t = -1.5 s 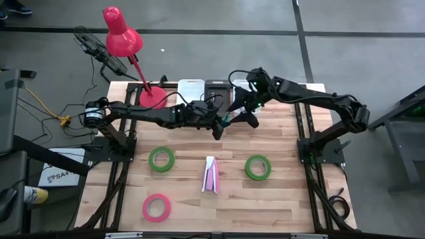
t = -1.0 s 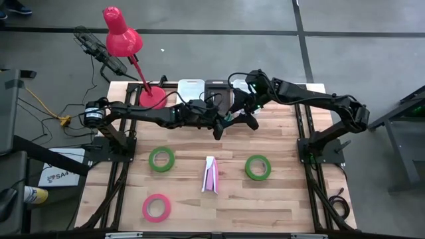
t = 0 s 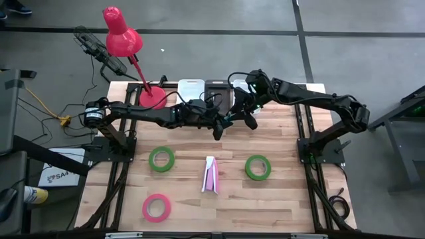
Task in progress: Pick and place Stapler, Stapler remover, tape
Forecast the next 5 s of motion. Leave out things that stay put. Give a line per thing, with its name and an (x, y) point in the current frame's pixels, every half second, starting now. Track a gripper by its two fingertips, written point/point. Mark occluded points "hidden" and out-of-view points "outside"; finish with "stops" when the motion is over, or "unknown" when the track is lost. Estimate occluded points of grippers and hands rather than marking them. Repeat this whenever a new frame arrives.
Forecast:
small teal staple remover: (228, 117) hidden hidden hidden hidden hidden hidden (240, 95) stops
robot's left gripper: (231, 119)/(233, 123) (228, 115)/(230, 120) (212, 110)/(215, 117) (190, 98)/(194, 106) (181, 102)/(185, 110) (177, 103)/(180, 112) stops
robot's right gripper: (228, 119)/(227, 116) (228, 116)/(227, 113) (233, 105)/(233, 102) (241, 95)/(243, 93) (243, 95)/(246, 94) (242, 95)/(247, 93) (245, 94)/(252, 92) (258, 107)/(265, 105) (263, 133)/(270, 130) (264, 156)/(272, 154) (264, 166)/(271, 165)

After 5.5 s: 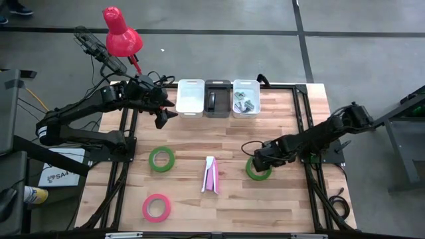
green tape roll: (259, 167) (262, 168) (250, 144) (239, 119) (228, 95) (225, 88) (222, 83) (216, 83) (213, 84) stops
robot's left gripper: (174, 105)/(177, 114) (174, 105)/(177, 114) (175, 104)/(178, 113) (178, 101)/(181, 109) (187, 93)/(188, 102) (204, 81)/(205, 90) (214, 81)/(214, 89) (216, 88)/(215, 97) (216, 89)/(215, 97) (216, 92)/(216, 95) (216, 93)/(216, 96)
robot's right gripper: (266, 168)/(273, 166) (270, 167)/(273, 166) (264, 154)/(267, 153) (251, 130)/(254, 128) (232, 89)/(234, 86) (223, 77)/(224, 73) (221, 73)/(222, 70) (215, 74)/(216, 70) stops

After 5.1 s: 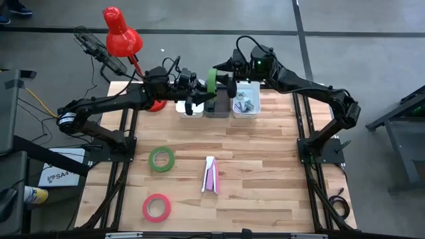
green tape roll: (212, 85) (201, 89) (189, 93) (189, 98) (190, 101) (190, 103) stops
robot's left gripper: (216, 92)/(216, 95) (208, 87)/(209, 89) (194, 92)/(197, 92) (199, 95)/(202, 95) (199, 101)/(202, 101) (197, 102)/(204, 101) (195, 99)/(202, 98) (182, 101)/(189, 101) (171, 118)/(179, 121) (168, 137)/(175, 142) (161, 165)/(167, 172)
robot's right gripper: (213, 74)/(215, 66) (222, 69)/(225, 61) (238, 64)/(243, 57) (239, 65)/(245, 59) (240, 67)/(245, 61) (240, 68)/(246, 61) (241, 69)/(246, 63) (241, 69)/(246, 63) (241, 69)/(246, 63) stops

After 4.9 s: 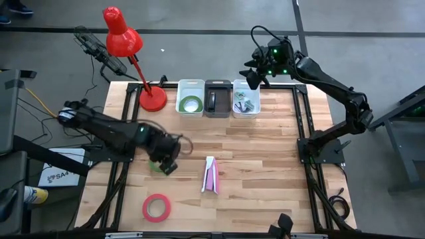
pink tape roll: (156, 208) (156, 208) (156, 208) (156, 208) (156, 208) (157, 208) (167, 204) (188, 170) (199, 142) (208, 117) (215, 96)
robot's left gripper: (162, 160)/(168, 167) (154, 178)/(158, 187) (153, 194)/(154, 205) (156, 192)/(157, 202) (155, 193)/(156, 203) (155, 197)/(156, 201) (163, 195)/(164, 199) (184, 162)/(186, 164) (193, 116)/(195, 118) (202, 92)/(205, 95) (206, 82)/(209, 85)
robot's right gripper: (240, 72)/(244, 65) (238, 76)/(242, 68) (238, 89)/(241, 81) (235, 95)/(238, 86) (235, 95)/(237, 86) (235, 95)/(237, 86) (236, 96)/(238, 87) (237, 97)/(239, 88) (235, 107)/(234, 97) (235, 113)/(230, 103) (228, 106)/(224, 96)

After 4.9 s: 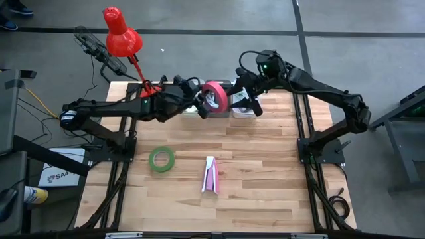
pink tape roll: (214, 97) (215, 93) (216, 91) (215, 90) (214, 88) (213, 87) (211, 90) (210, 94) (211, 94) (208, 93) (198, 88)
robot's left gripper: (206, 84)/(209, 87) (208, 77)/(211, 80) (210, 78)/(212, 81) (208, 75)/(214, 84) (191, 70)/(200, 79) (174, 73)/(184, 82) (187, 79)/(195, 88) (201, 81)/(209, 90) (203, 82)/(206, 85) (201, 81)/(204, 84) (185, 80)/(188, 82)
robot's right gripper: (230, 106)/(226, 96) (221, 110)/(216, 100) (219, 103)/(217, 99) (219, 102)/(218, 98) (219, 97)/(219, 94) (214, 97)/(214, 94) (211, 103)/(210, 99) (211, 107)/(210, 104) (211, 108)/(210, 105) (215, 107)/(212, 98) (228, 89)/(229, 79)

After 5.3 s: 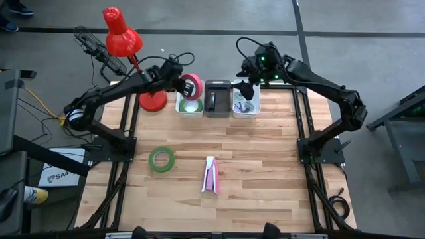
pink tape roll: (191, 87) (191, 94) (190, 102) stops
robot's left gripper: (182, 82)/(184, 83) (183, 91)/(185, 92) (181, 99)/(183, 100) (180, 99)/(183, 100) (178, 99)/(184, 101) (175, 96)/(181, 98) (164, 109)/(169, 112) (157, 123)/(161, 127) (156, 134)/(161, 141) (156, 143)/(161, 152) (153, 147)/(158, 155)

